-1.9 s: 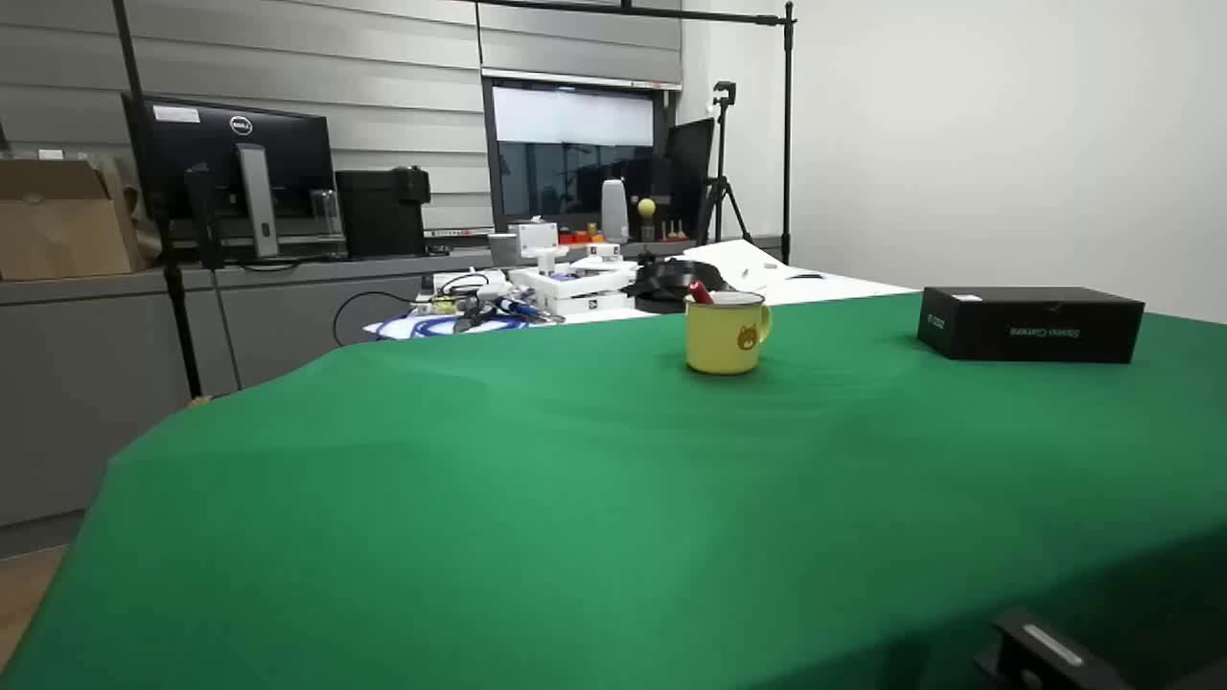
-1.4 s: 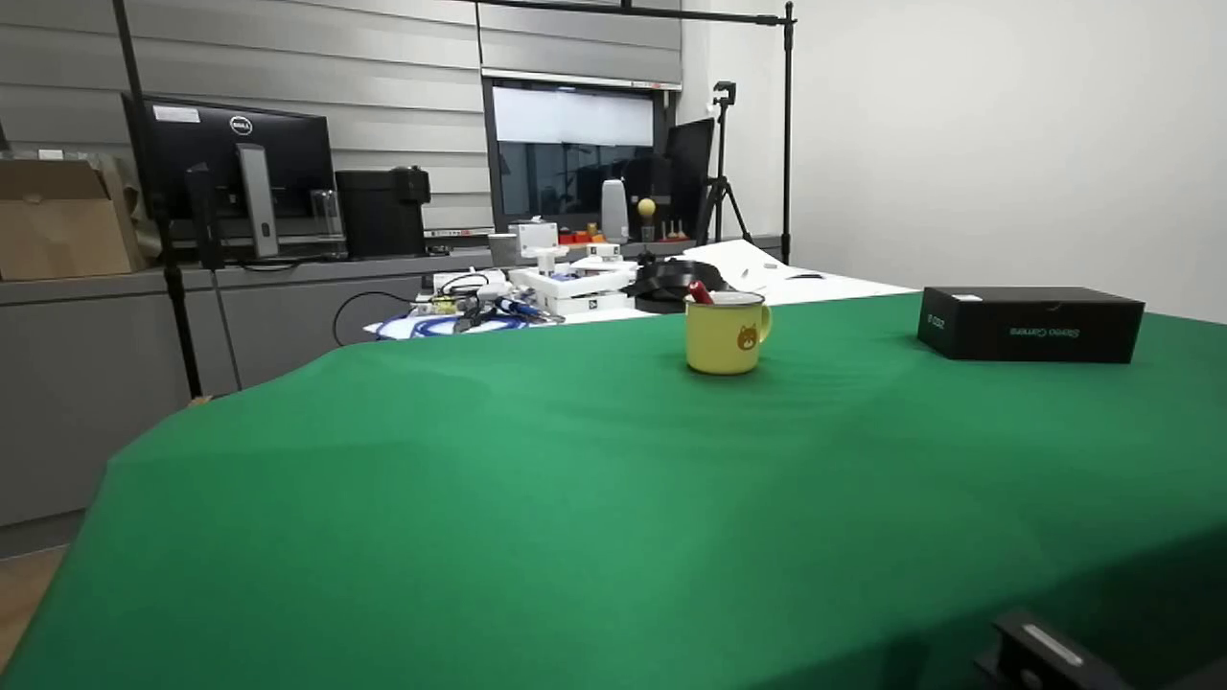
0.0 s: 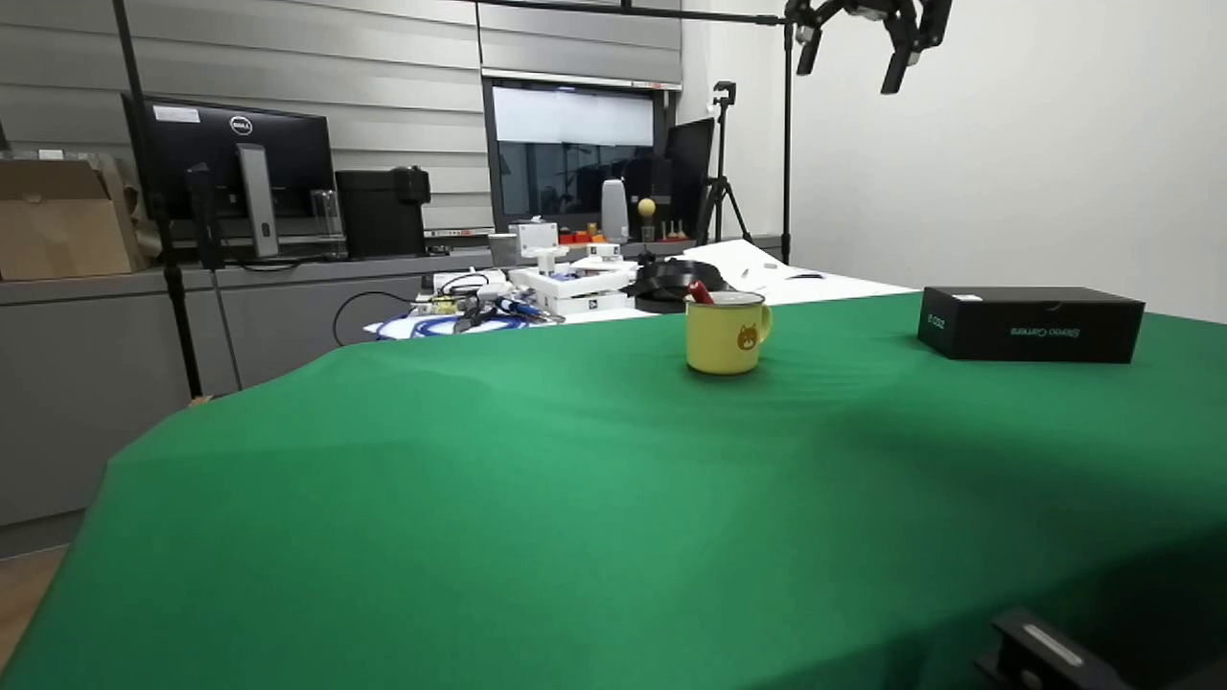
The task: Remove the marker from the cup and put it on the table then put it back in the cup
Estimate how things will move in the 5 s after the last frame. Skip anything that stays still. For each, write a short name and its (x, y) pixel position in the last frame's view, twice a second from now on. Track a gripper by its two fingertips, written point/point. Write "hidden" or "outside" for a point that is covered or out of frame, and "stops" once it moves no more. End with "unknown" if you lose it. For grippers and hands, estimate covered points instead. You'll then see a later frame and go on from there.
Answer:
gripper: (885, 93)/(807, 76) (861, 157)/(781, 147) (810, 195)/(734, 185) (746, 218)/(685, 207) (728, 226)/(677, 213) (729, 229)/(678, 215) (744, 262)/(692, 249) (751, 288)/(698, 275) (734, 304)/(703, 296) (714, 304)/(701, 301) (699, 291)/(687, 288)

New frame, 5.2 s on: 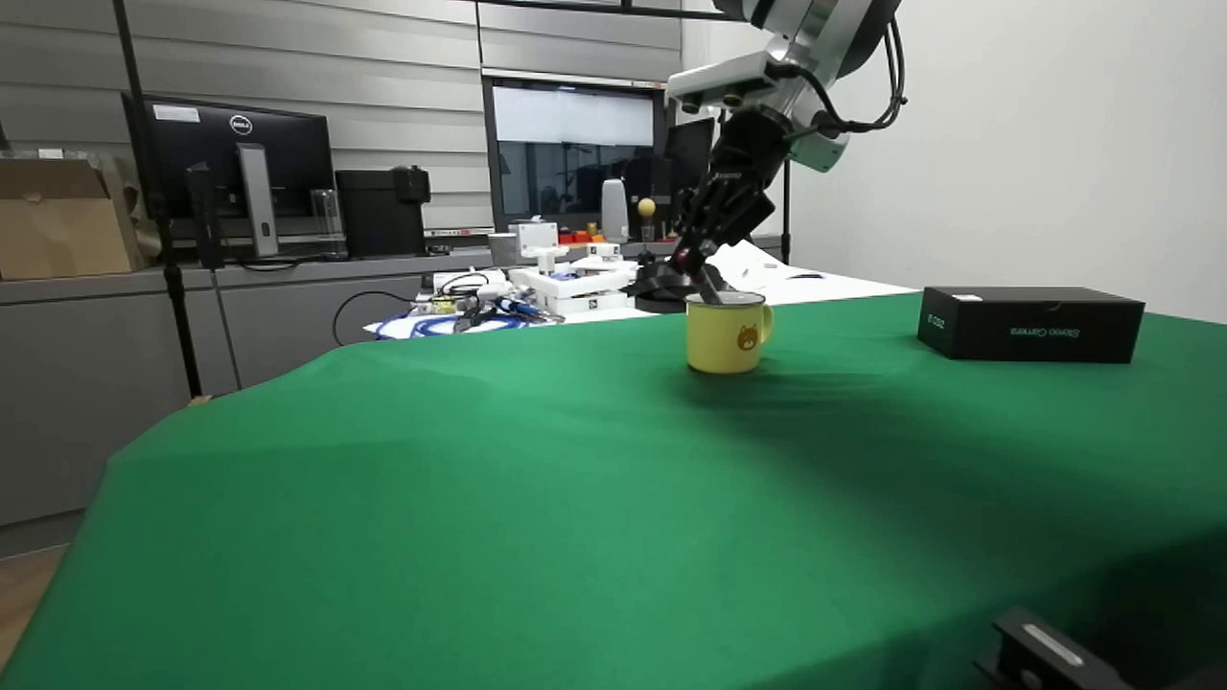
marker with red cap: (707, 293) (744, 282) (781, 271) (867, 297) (954, 339) (984, 380) (992, 396) stops
gripper: (689, 274)/(677, 271) (680, 239)/(668, 237) (739, 251)/(725, 250) (846, 297)/(829, 296) (937, 345)/(917, 343) (967, 368)/(944, 365) (1009, 363)/(941, 354) (1047, 352)/(957, 342) (1085, 353)/(986, 345) (1087, 359)/(992, 341) (1086, 378)/(992, 354)

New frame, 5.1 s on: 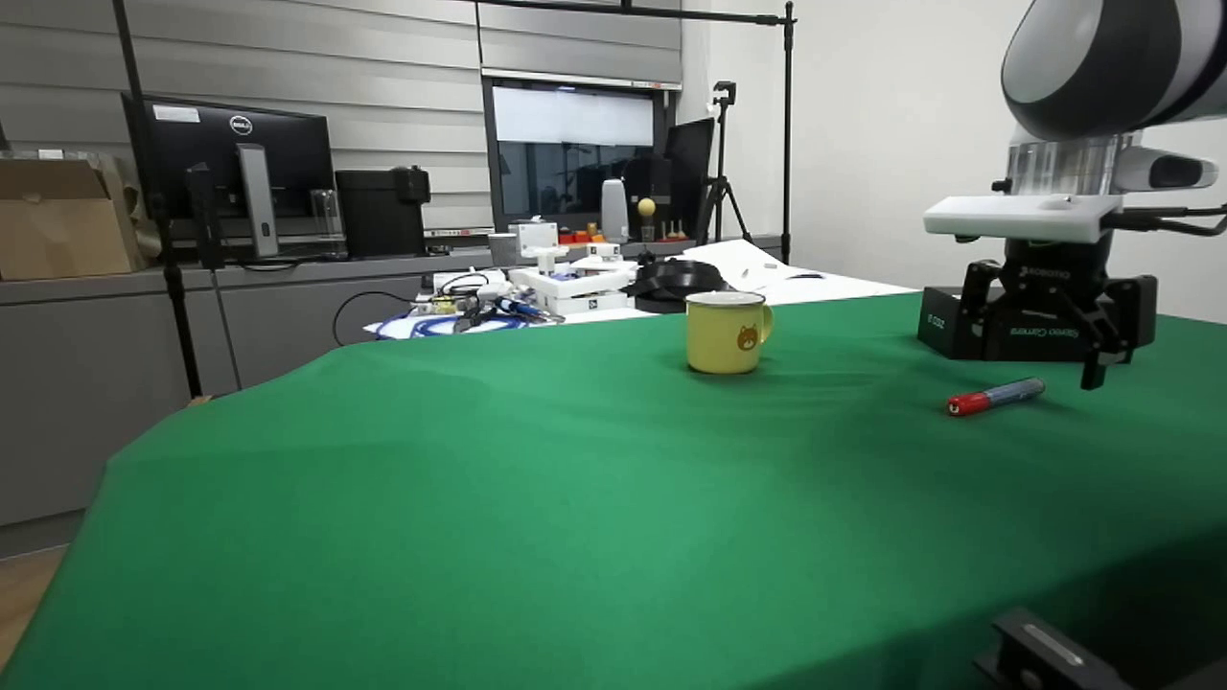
marker with red cap: (995, 397) (996, 397) (997, 397) (981, 391) (937, 360) (873, 309) (808, 258) (772, 243) (760, 259) (756, 283) (732, 312)
gripper: (1084, 382)/(990, 356) (1078, 390)/(987, 363) (1056, 399)/(1006, 383) (1039, 396)/(1018, 390) (961, 358)/(944, 352) (885, 298)/(870, 293) (824, 242)/(809, 238) (784, 223)/(769, 220) (775, 246)/(759, 244) (770, 267)/(754, 265) (775, 274)/(731, 267)

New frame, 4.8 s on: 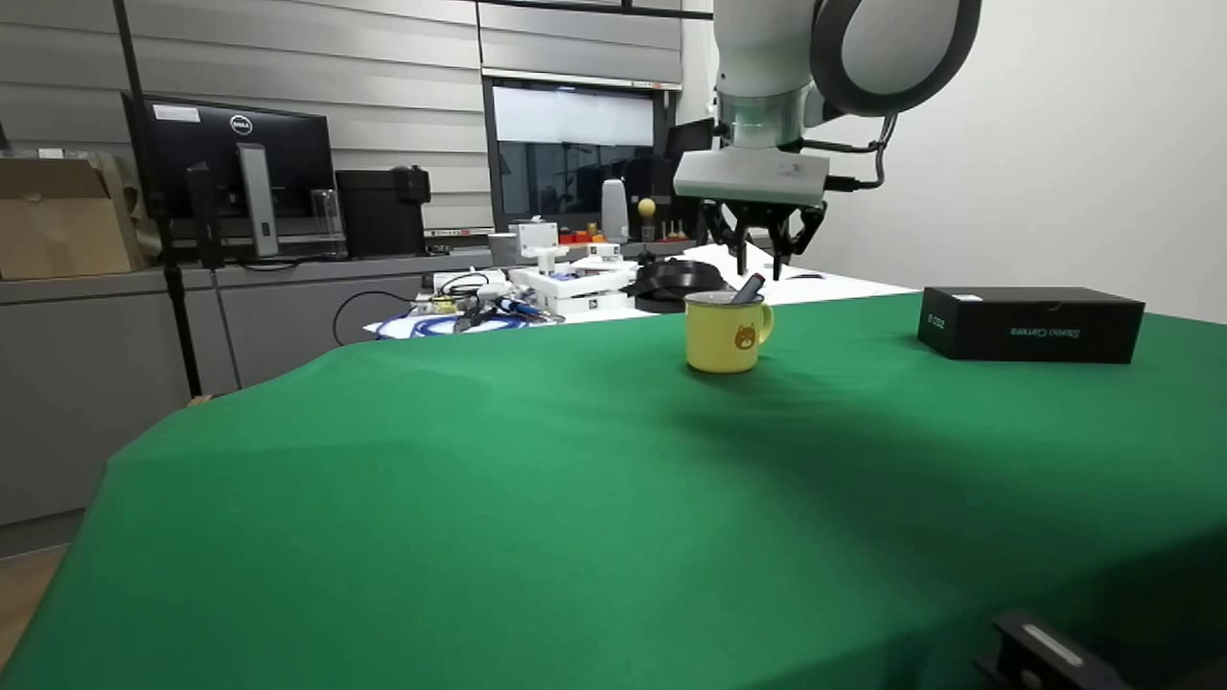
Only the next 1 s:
gripper: (772, 273)/(741, 269) (780, 264)/(717, 253) (783, 241)/(715, 228)

